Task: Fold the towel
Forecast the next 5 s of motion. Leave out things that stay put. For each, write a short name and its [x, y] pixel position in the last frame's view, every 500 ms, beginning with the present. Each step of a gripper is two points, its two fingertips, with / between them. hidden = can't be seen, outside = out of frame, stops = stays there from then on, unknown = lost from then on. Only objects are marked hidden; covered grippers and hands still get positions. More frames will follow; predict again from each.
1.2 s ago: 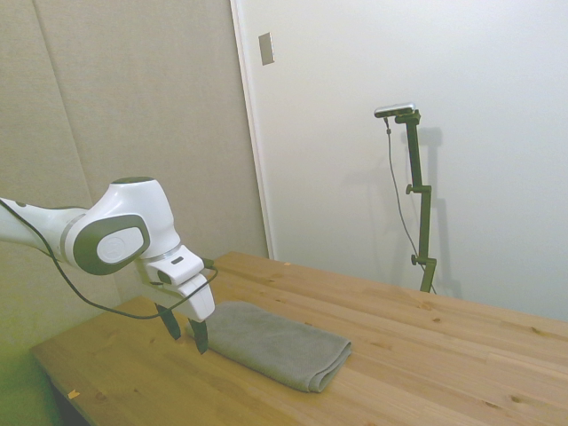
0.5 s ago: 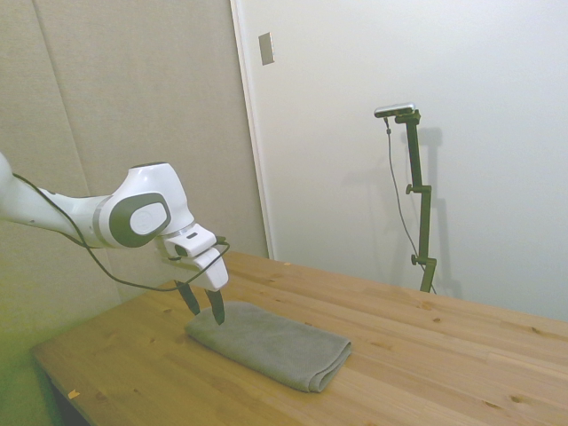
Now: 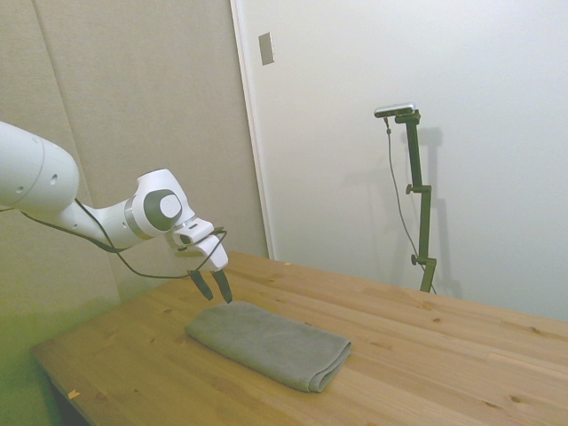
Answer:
grey towel: [269, 343] [269, 343] [269, 343] [269, 343] [269, 343] [271, 341] [273, 339] [275, 337] [281, 333] [289, 331] [295, 334]
gripper: [229, 299]/[211, 297] [215, 306]/[199, 306] [221, 310]/[206, 312] [231, 315]/[217, 317] [244, 318]/[230, 319] [242, 319]/[231, 320] [241, 322]/[232, 322] [249, 309]/[243, 310] [262, 295]/[261, 295] [270, 292]/[269, 292] [278, 292]/[278, 291]

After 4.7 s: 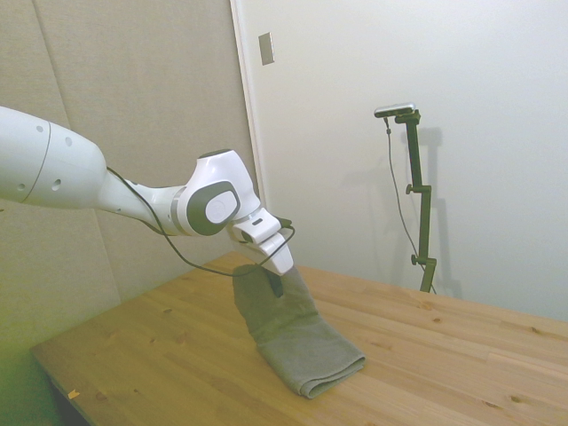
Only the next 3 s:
grey towel: [294, 333] [296, 335] [299, 337] [308, 344] [315, 353] stops
gripper: [279, 293]/[278, 293] [280, 294]/[279, 293] [289, 302]/[288, 302] [306, 317]/[305, 316] [312, 327]/[306, 321] [311, 324]/[292, 303] [264, 326]/[239, 307]

